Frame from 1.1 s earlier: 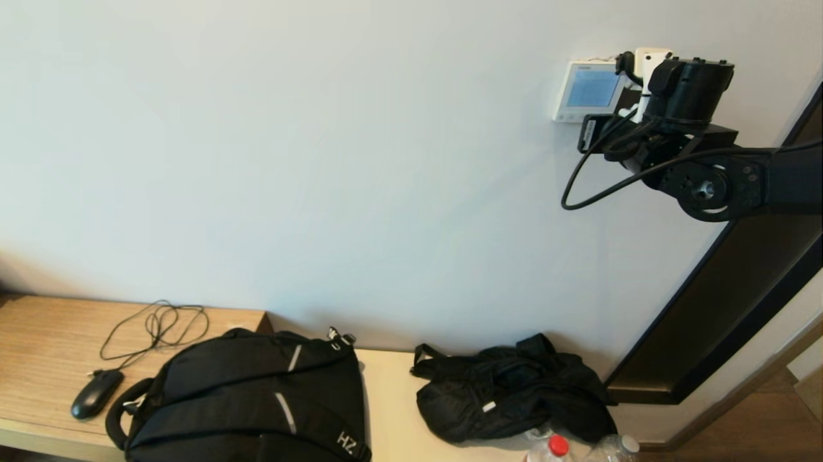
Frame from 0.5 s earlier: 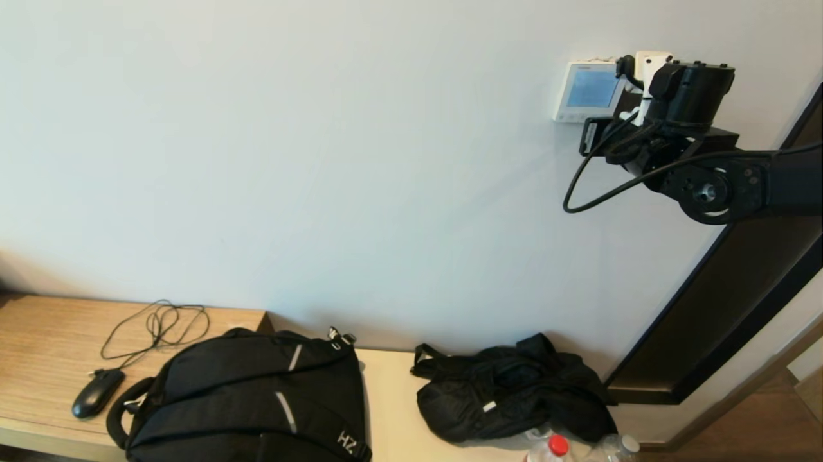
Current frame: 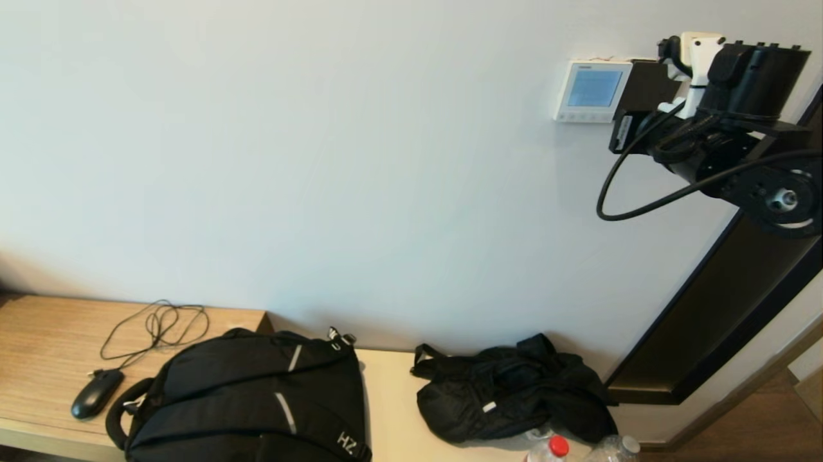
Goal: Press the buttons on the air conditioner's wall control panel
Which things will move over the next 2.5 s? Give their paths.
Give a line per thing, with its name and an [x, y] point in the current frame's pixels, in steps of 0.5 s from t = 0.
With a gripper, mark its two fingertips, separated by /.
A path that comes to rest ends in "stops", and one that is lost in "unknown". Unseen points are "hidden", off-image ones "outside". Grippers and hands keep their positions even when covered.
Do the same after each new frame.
robot's right gripper: [636, 111]/[638, 111] [718, 129]/[722, 129] outside outside outside outside

